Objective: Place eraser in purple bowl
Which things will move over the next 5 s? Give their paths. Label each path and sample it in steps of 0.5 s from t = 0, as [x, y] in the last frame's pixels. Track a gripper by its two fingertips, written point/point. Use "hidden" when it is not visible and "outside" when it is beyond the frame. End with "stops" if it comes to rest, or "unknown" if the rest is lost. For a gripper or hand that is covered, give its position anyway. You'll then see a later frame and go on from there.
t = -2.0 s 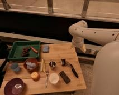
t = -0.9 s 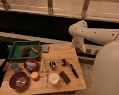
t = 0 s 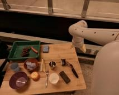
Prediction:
robot's right gripper: [73, 49]/[86, 52] [73, 48]/[86, 52] [68, 50]/[81, 53] [65, 57]/[78, 58] [63, 61]/[76, 61] [61, 63]/[74, 62] [59, 68]/[72, 66] [57, 71]/[69, 70] [56, 75]/[68, 73] [59, 76]/[70, 75] [63, 76]/[67, 76]

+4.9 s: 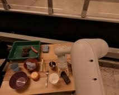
black eraser: [65, 78] [66, 76] [67, 71] [63, 62] [53, 56] [46, 56] [41, 59] [36, 61] [25, 66] [20, 69] [20, 71]
robot's right gripper: [62, 76]/[67, 76] [65, 75]/[66, 75] [67, 69]/[67, 69] [64, 60]/[65, 60] [53, 53]/[53, 52] [50, 52]/[50, 52] [47, 52]/[48, 52] [35, 58]/[36, 58] [22, 63]/[23, 63] [17, 67]/[18, 67] [17, 70]/[18, 69]

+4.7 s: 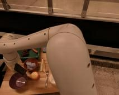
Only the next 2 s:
black eraser: [20, 69] [19, 72] [18, 76] [18, 77] [18, 77]
robot's right gripper: [17, 67]/[18, 67] [17, 71]/[18, 70] [11, 77]/[20, 70] [9, 79]/[20, 71] [9, 79]/[20, 71]

